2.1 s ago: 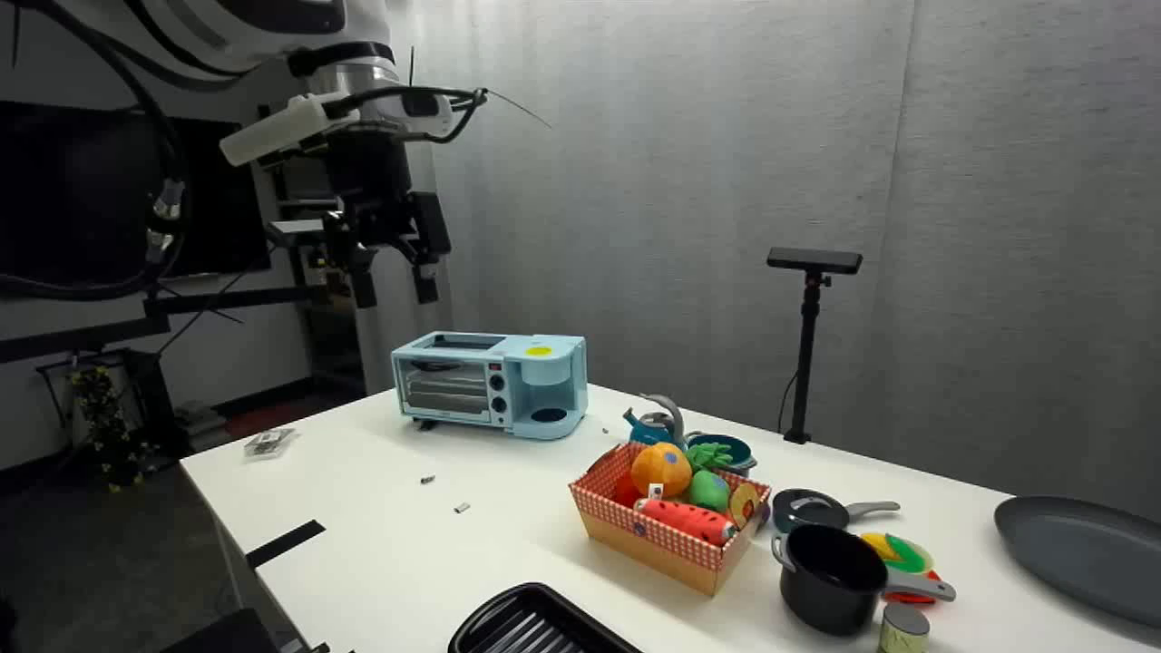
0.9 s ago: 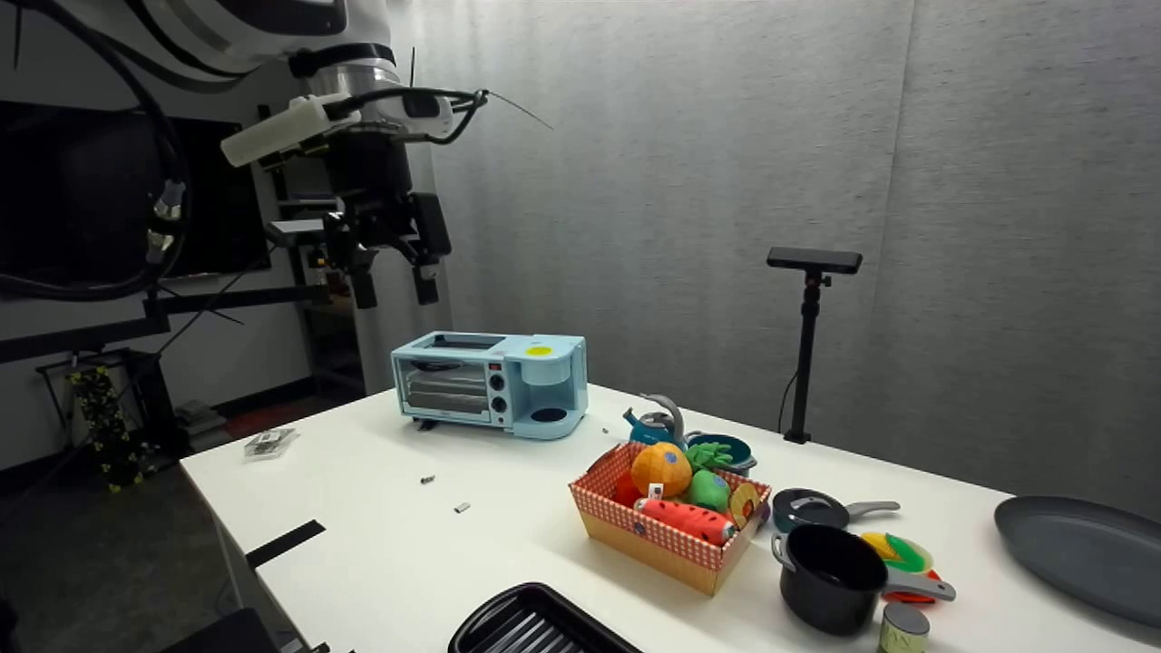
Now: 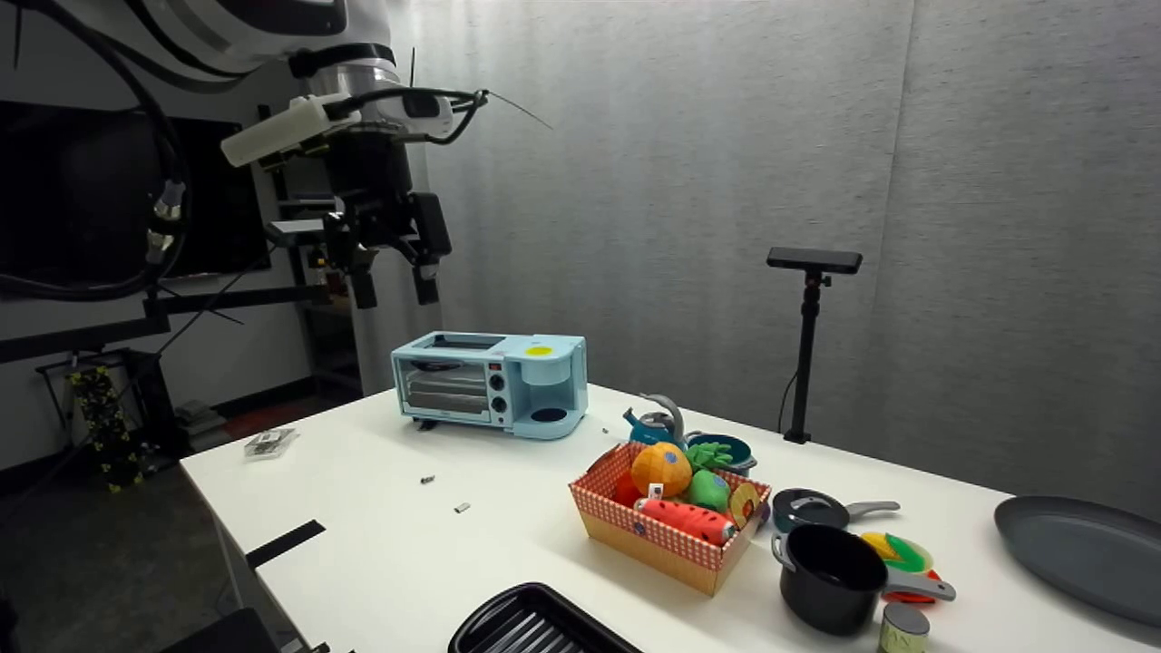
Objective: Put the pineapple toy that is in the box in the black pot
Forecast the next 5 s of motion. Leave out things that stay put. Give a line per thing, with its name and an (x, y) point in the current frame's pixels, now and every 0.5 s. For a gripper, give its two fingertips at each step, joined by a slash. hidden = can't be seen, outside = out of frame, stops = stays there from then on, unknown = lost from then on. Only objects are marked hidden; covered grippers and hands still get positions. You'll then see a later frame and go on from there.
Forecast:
gripper: (427, 303)/(370, 308) (427, 303)/(370, 308) (427, 305)/(371, 309) (430, 311)/(373, 315) (449, 307)/(393, 309) (470, 288)/(412, 290) (508, 273)/(449, 274) (555, 275)/(490, 279) (565, 279)/(498, 283) stops

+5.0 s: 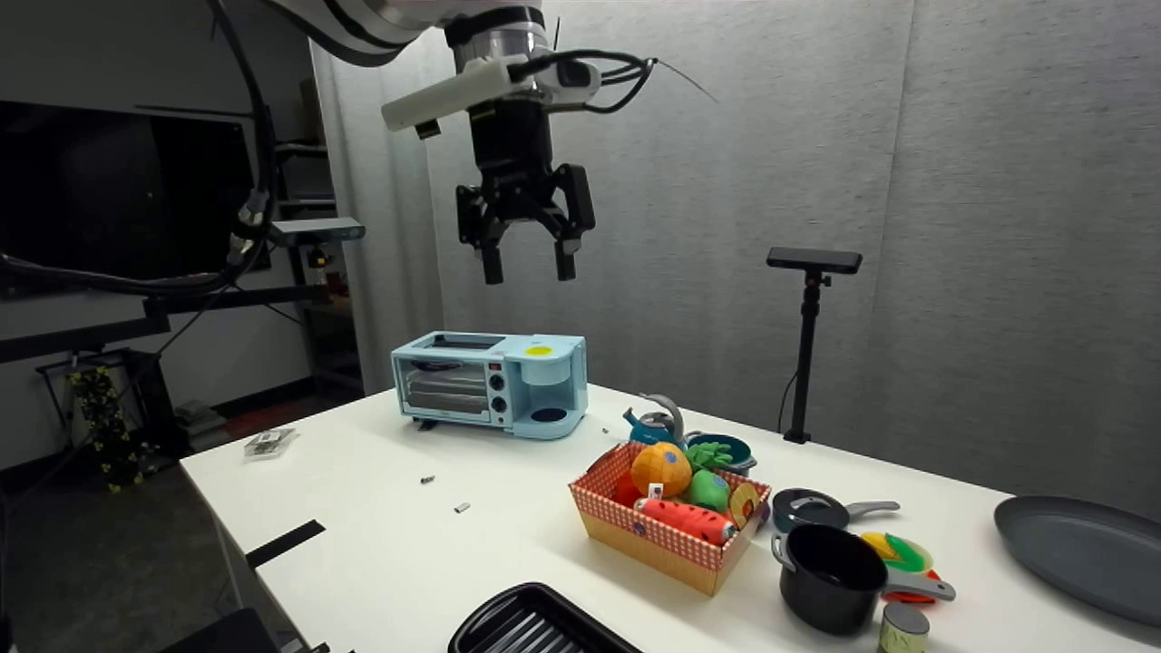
gripper: (564, 280)/(497, 284) (578, 294)/(515, 297) (589, 315)/(529, 316) (601, 346)/(543, 343) (608, 381)/(552, 375) (610, 392)/(555, 384) (610, 399)/(555, 390) (637, 424)/(583, 415) (670, 435)/(616, 427) (677, 441)/(624, 434) (676, 442)/(624, 434)

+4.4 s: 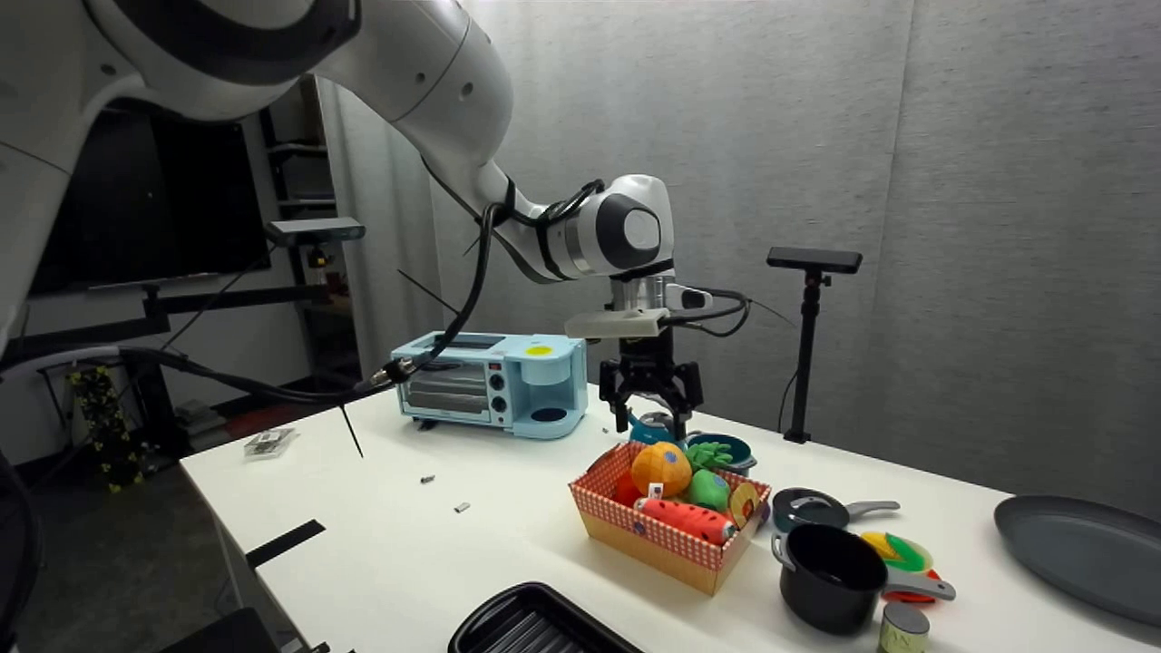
plush pineapple toy: (673, 468) (673, 468) (673, 468) (673, 468) (673, 468) (672, 469) (677, 467) (693, 458) (712, 456) (737, 462) (761, 468)
gripper: (676, 440)/(624, 433) (676, 442)/(624, 435) (676, 446)/(624, 439) (678, 450)/(628, 443) (683, 456)/(634, 449) (677, 476)/(633, 469) (661, 478)/(642, 475) (670, 463)/(661, 461) (694, 458)/(685, 455) (700, 456)/(691, 453) (736, 468)/(726, 463)

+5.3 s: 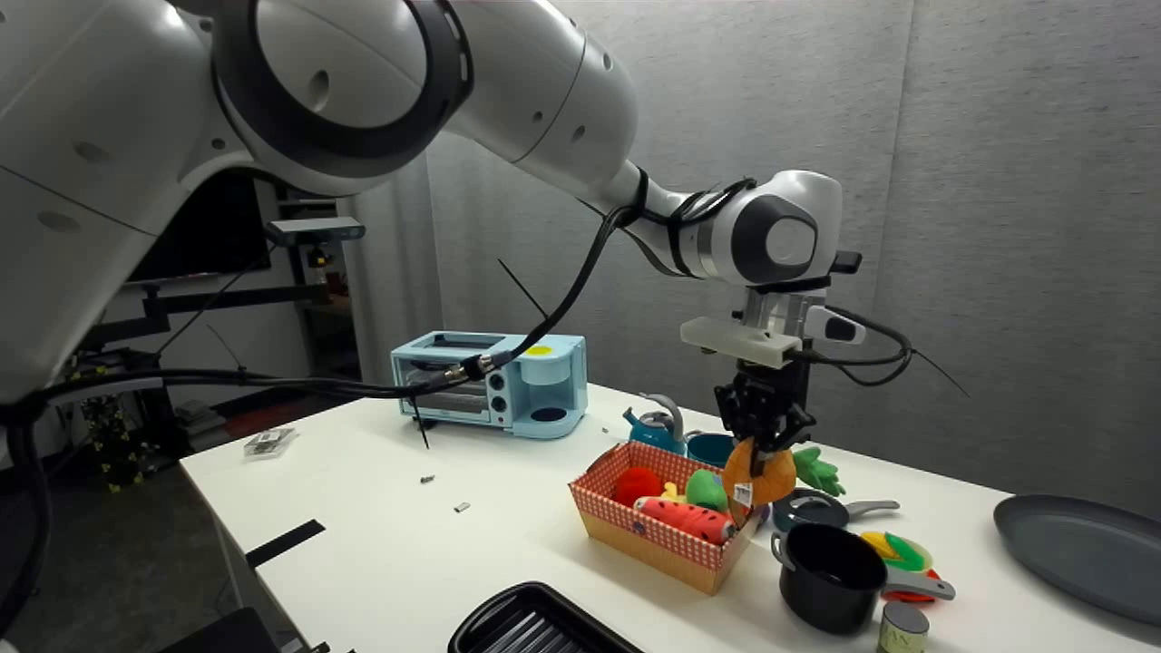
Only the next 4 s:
plush pineapple toy: (775, 472) (786, 472) (796, 473) (801, 485) (792, 518) (783, 551) (749, 580) (718, 599) (718, 599)
gripper: (752, 476)/(742, 470) (769, 481)/(759, 475) (780, 477)/(770, 471) (776, 474)/(767, 467) (789, 482)/(757, 458) (780, 479)/(732, 444) (769, 479)/(719, 444) (758, 476)/(709, 442) (758, 476)/(709, 442)

